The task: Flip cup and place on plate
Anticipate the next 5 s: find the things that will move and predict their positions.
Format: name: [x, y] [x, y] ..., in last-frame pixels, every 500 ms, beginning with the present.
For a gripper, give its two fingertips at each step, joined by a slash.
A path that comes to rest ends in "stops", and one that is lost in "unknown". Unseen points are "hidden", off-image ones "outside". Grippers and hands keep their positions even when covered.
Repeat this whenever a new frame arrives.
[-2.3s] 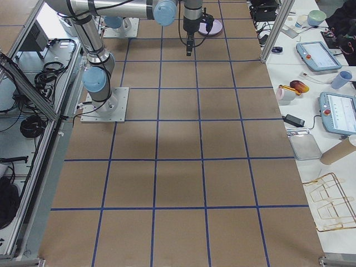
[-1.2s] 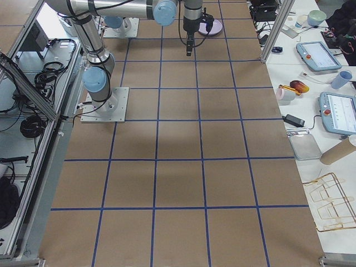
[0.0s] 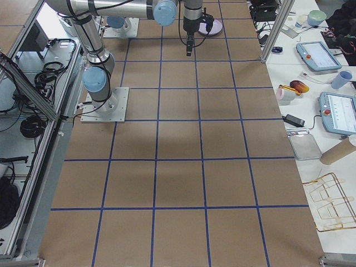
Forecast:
robot's left gripper: outside outside outside outside outside outside outside [162, 1]/outside [160, 4]/[161, 1] [158, 7]/[160, 3] [158, 7]/[159, 6]

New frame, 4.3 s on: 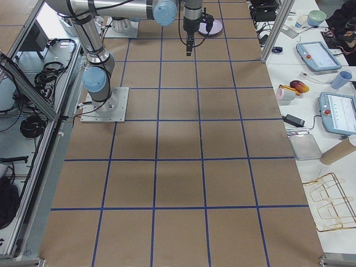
teal cup: hidden hidden hidden hidden hidden hidden hidden [208, 3] [211, 8] [213, 14] [213, 18]
robot's left gripper: [159, 5]/[160, 2] [158, 7]/[159, 4] [159, 6]/[159, 5] outside outside outside outside [201, 3]/[201, 3] [202, 11]/[202, 12] [203, 16]/[202, 17] [203, 19]/[202, 19]

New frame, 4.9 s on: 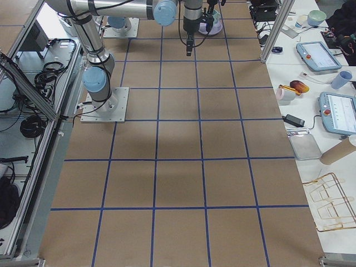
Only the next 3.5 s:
robot's left gripper: [203, 18]/[203, 19] [203, 16]/[202, 20] [203, 8]/[201, 15] [201, 2]/[201, 9] outside/[196, 1] outside outside outside

